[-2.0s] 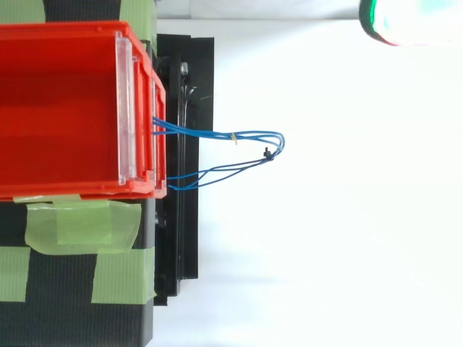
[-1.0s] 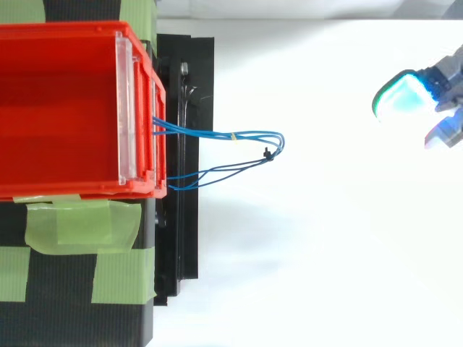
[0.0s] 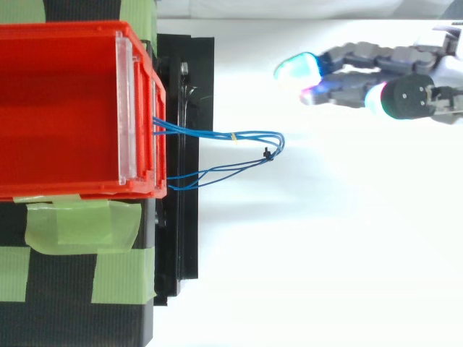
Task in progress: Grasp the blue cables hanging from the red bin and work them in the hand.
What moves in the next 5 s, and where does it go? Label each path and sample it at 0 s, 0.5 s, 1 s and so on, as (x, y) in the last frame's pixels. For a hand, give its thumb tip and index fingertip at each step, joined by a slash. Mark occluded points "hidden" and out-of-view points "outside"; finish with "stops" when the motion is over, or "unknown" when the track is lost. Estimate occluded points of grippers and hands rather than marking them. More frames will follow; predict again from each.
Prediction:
blue cable bundle: (226, 147) (226, 147) (227, 150) (231, 159) (243, 177) (263, 173) (273, 137) (274, 126) (276, 118) (277, 102) (274, 90)
robot hand: (366, 101)/(277, 78) (288, 120)/(182, 86) (279, 153)/(188, 121) (277, 174)/(198, 145) (284, 207)/(206, 187) (304, 202)/(220, 185) (305, 151)/(214, 135) (285, 143)/(210, 143) (279, 139)/(224, 154) (268, 112)/(224, 128) (259, 91)/(220, 112)

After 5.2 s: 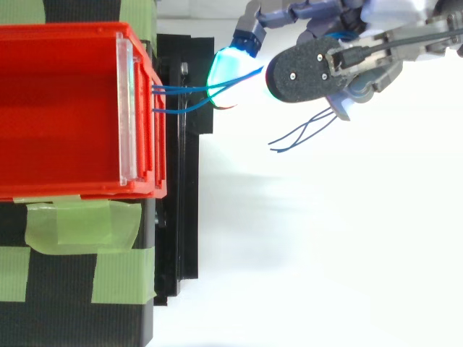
blue cable bundle: (273, 85) (273, 83) (275, 82) (275, 77) (276, 72) (277, 68) (278, 61) (278, 54) stops
robot hand: (256, 83)/(218, 106) (250, 85)/(229, 117) (252, 84)/(236, 117) (255, 79)/(240, 110) (256, 71)/(245, 106) (255, 63)/(249, 102) (257, 54)/(251, 95) (251, 46)/(250, 88) (253, 69)/(246, 88) (265, 81)/(252, 93) (269, 75)/(260, 96)

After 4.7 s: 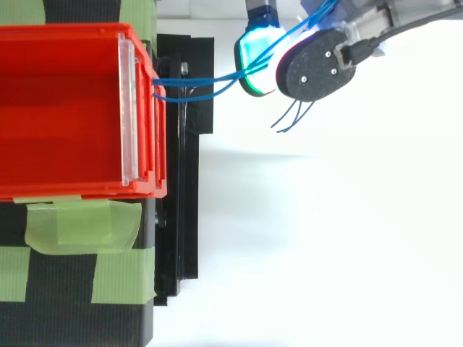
blue cable bundle: (277, 56) (276, 54) (276, 52) (273, 47) (270, 41) (269, 38) (273, 42) (274, 43) (274, 40) (272, 37) (268, 33)
robot hand: (270, 78)/(257, 95) (269, 73)/(263, 97) (269, 69)/(269, 99) (262, 60)/(266, 88) (253, 51)/(262, 75) (258, 66)/(255, 61) (270, 65)/(265, 73) (269, 58)/(273, 78) (267, 38)/(272, 75) (257, 34)/(265, 68) (252, 39)/(258, 61)

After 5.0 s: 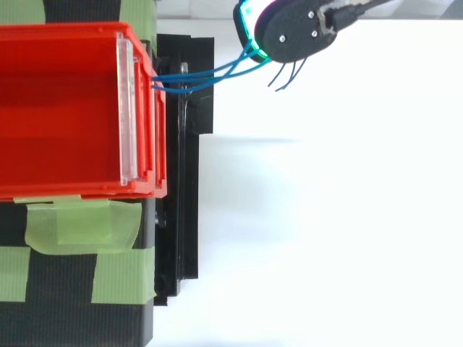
blue cable bundle: (268, 33) (268, 33) (266, 33) (265, 33) (264, 31) (265, 33) (266, 35) (273, 49) (273, 48) (271, 45) (268, 41)
robot hand: (252, 39)/(258, 61) (258, 55)/(250, 56) (254, 56)/(247, 51) (248, 54)/(239, 42) (248, 56)/(234, 36) (254, 60)/(227, 28) (255, 59)/(233, 40) (270, 88)/(252, 80) (271, 85)/(254, 80) (265, 79)/(249, 73) (259, 73)/(244, 66)

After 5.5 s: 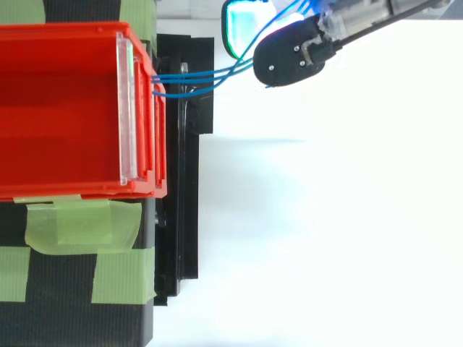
blue cable bundle: (265, 38) (259, 33) (260, 40) (271, 65) (282, 90) (281, 85) (287, 82) (296, 81) (303, 82) (307, 85) (308, 85)
robot hand: (252, 67)/(239, 59) (251, 54)/(233, 51) (254, 57)/(234, 58) (266, 83)/(244, 88) (278, 109)/(253, 118) (273, 98)/(248, 111) (285, 93)/(257, 105) (305, 101)/(264, 104) (324, 110)/(271, 107) (332, 108)/(286, 119) (332, 97)/(293, 120)

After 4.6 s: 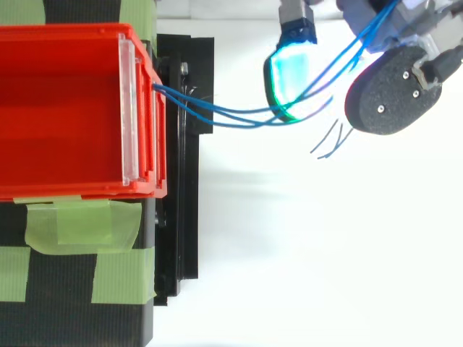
blue cable bundle: (307, 86) (308, 85) (306, 64) (302, 58) (298, 52) (293, 43) (292, 39) (293, 42) (295, 39) (298, 36) (307, 33)
robot hand: (334, 108)/(289, 121) (332, 95)/(294, 119) (313, 55)/(297, 90) (306, 59)/(288, 79) (297, 66)/(280, 67) (294, 48)/(270, 58) (289, 43)/(261, 52) (289, 49)/(263, 59) (294, 40)/(266, 54) (299, 31)/(269, 50) (315, 22)/(283, 45)

